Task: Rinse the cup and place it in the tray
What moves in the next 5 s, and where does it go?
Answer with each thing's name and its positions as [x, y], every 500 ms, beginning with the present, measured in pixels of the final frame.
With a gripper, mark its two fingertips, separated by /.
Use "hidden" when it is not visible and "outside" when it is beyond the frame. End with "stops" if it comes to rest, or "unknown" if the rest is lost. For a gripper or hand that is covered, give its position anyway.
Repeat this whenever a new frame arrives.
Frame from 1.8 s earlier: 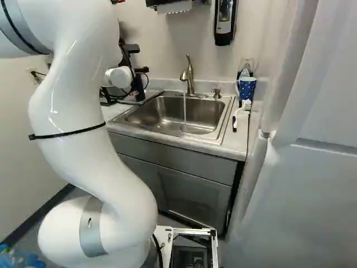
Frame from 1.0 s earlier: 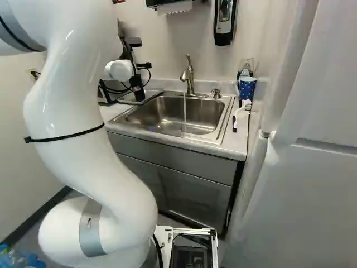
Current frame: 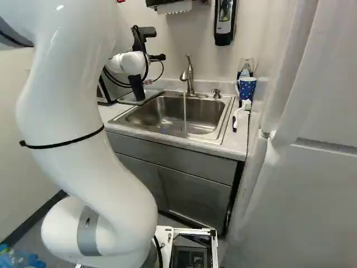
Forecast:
black two-finger gripper: [141, 58]/[165, 57] [148, 53]/[172, 52] [155, 48]/[179, 47] [162, 44]/[186, 43] [166, 46]/[189, 45] [166, 49]/[189, 49] [166, 50]/[189, 50] [165, 51]/[188, 51] [164, 55]/[188, 55] [163, 56]/[188, 56] [164, 52]/[188, 52]

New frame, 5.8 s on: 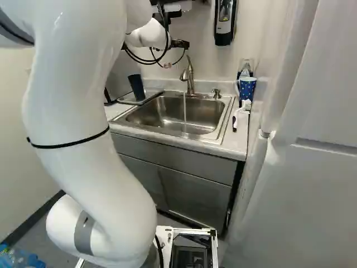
black two-finger gripper: [164, 46]/[188, 46] [166, 44]/[190, 44] [166, 45]/[190, 44] [163, 49]/[189, 47] [161, 53]/[188, 51] [162, 57]/[187, 55] [162, 60]/[186, 59] [163, 60]/[187, 58] [164, 56]/[189, 55] [166, 60]/[192, 58] [167, 64]/[195, 62]

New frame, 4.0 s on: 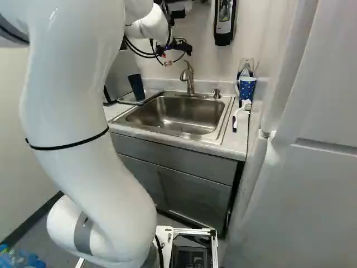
metal faucet handle: [189, 66] [189, 66] [189, 66] [189, 66] [189, 66] [189, 66] [189, 66] [189, 66] [190, 66] [195, 64] [200, 62]
black two-finger gripper: [164, 56]/[189, 55] [166, 60]/[192, 58] [167, 64]/[195, 62] [168, 73]/[196, 72] [167, 85]/[195, 86] [167, 92]/[196, 94] stops

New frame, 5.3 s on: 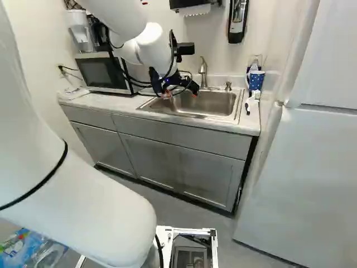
metal faucet handle: [204, 61] [207, 60] [207, 59] [196, 59] [189, 59] stops
black two-finger gripper: [167, 93]/[196, 96] [167, 93]/[196, 96] [167, 93]/[196, 96] [167, 93]/[196, 96] [167, 93]/[196, 96] [167, 94]/[195, 97] [166, 97]/[194, 99] [164, 101]/[193, 102] [161, 106]/[190, 107] [157, 113]/[186, 114] [153, 119]/[182, 121]

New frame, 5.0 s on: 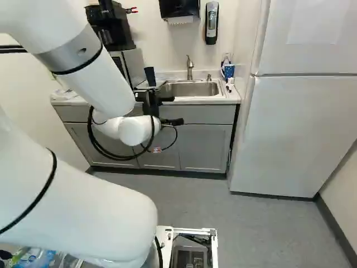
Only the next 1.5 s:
black two-finger gripper: [153, 119]/[182, 121] [149, 124]/[180, 125] [147, 127]/[178, 127] [146, 128]/[177, 128]

